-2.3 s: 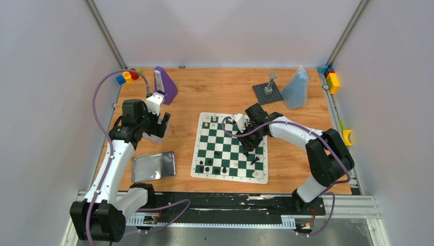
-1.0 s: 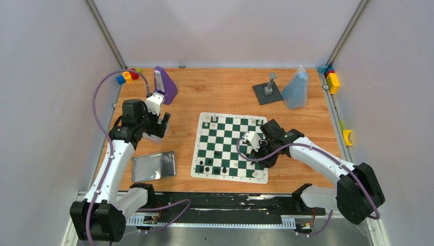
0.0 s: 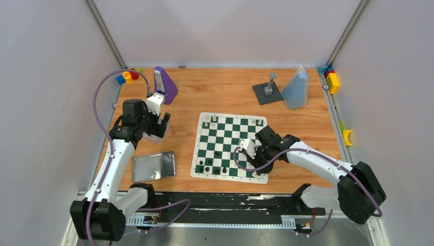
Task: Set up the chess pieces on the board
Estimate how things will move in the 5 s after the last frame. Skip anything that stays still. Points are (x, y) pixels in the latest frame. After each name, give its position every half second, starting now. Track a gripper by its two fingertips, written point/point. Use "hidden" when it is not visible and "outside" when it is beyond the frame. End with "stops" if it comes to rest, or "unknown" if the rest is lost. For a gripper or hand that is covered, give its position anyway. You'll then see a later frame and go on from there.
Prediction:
white chess piece: (255, 174) (255, 174) (255, 174) hidden hidden hidden hidden hidden (244, 121) stops
robot's right gripper: (258, 172)/(258, 171) (258, 174)/(259, 170) (256, 175)/(258, 166) (254, 176)/(256, 168) (253, 174)/(254, 172) (243, 147)/(243, 146) (243, 120)/(244, 119) (242, 117)/(243, 116) (244, 119)/(245, 118) (244, 120)/(245, 119) (241, 123)/(247, 117)

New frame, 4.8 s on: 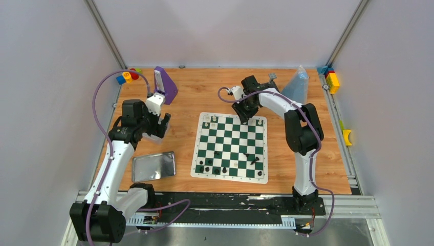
robot's right gripper: (243, 122)/(247, 118) (240, 121)/(248, 113) (238, 162)/(241, 150) (236, 167)/(238, 158) (235, 166)/(236, 163) (237, 153)/(237, 152) (257, 127)/(258, 127) (262, 130)/(263, 129) (260, 129)/(261, 129) (259, 130)/(261, 128) (257, 130)/(263, 125)

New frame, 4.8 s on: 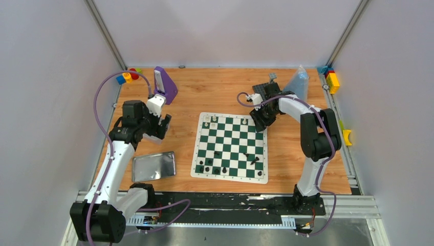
robot's left gripper: (149, 120)/(166, 128) (149, 121)/(166, 129) (150, 121)/(167, 129) (162, 124)/(175, 135) (162, 127)/(176, 139) (162, 127)/(176, 138) (163, 126)/(177, 138) (190, 125)/(195, 141) (214, 142)/(213, 155) (218, 148)/(217, 156) (217, 147)/(216, 154)
robot's right gripper: (258, 131)/(262, 127) (251, 140)/(255, 133) (242, 164)/(244, 155) (224, 154)/(226, 147) (216, 156)/(217, 151) (215, 155)/(216, 151) (216, 153)/(217, 149) (235, 130)/(238, 126) (251, 126)/(254, 122) stops

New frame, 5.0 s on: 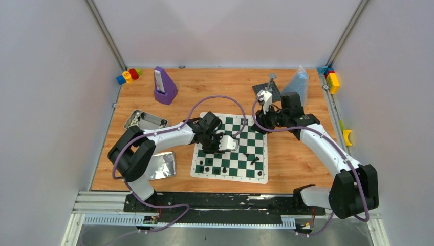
black pawn: (218, 154) (218, 154) (222, 148) (226, 141) (230, 135) (231, 135) (231, 135) (231, 135) (231, 135) (231, 135) hidden
robot's left gripper: (217, 147)/(216, 154) (216, 150)/(215, 155) (216, 151)/(215, 153) (220, 141)/(220, 143) (227, 133)/(228, 135) (229, 134)/(230, 136) (230, 134)/(230, 136) (230, 134)/(230, 136) (230, 134)/(230, 136) (230, 134)/(230, 136) (219, 124)/(223, 139)
robot's right gripper: (251, 128)/(254, 125) (251, 128)/(254, 125) (251, 128)/(254, 125) (248, 128)/(251, 125) (238, 129)/(240, 126) (231, 133)/(232, 131) (230, 133)/(231, 132) (230, 134)/(231, 133) (230, 134)/(231, 133) (231, 133)/(231, 133) (238, 136)/(239, 135)

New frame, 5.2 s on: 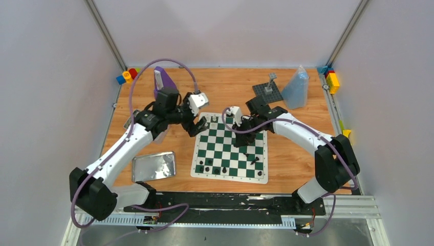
robot's left gripper: (198, 113)/(207, 128) (151, 106)/(167, 114) (145, 107)/(163, 113) (146, 108)/(163, 114) (146, 108)/(163, 114) (146, 108)/(164, 114) (146, 109)/(164, 115) (146, 109)/(164, 115) (148, 108)/(165, 115) (154, 108)/(170, 116) (155, 109)/(170, 117)
robot's right gripper: (236, 146)/(237, 145) (222, 153)/(222, 152) (219, 160)/(219, 158) (218, 162)/(219, 160) (219, 162)/(219, 161) (220, 163)/(220, 161) (218, 163)/(219, 160) (218, 164)/(219, 158) (225, 149)/(227, 141) (246, 155)/(250, 148) (245, 154)/(249, 148)

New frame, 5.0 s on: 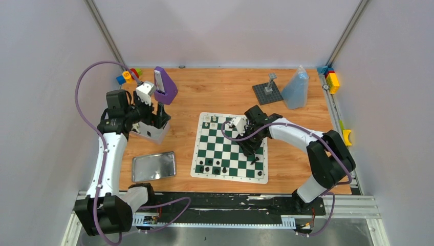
black chess piece: (246, 154) (246, 154) (246, 154) (246, 154) (242, 150) (233, 135) (230, 130) stops
robot's left gripper: (155, 109)/(170, 117) (155, 109)/(170, 117) (155, 109)/(170, 117) (155, 109)/(170, 117) (167, 111)/(178, 119) (207, 117)/(211, 124) (222, 124)/(223, 125) (227, 126)/(228, 126) stops
robot's right gripper: (245, 155)/(249, 148) (246, 156)/(249, 151) (246, 157)/(248, 153) (246, 156)/(247, 154) (241, 152)/(243, 150) (232, 137)/(232, 134) (229, 132)/(230, 129) (229, 132)/(230, 129) (229, 132)/(230, 129) (229, 131)/(230, 129) (233, 134)/(237, 125)

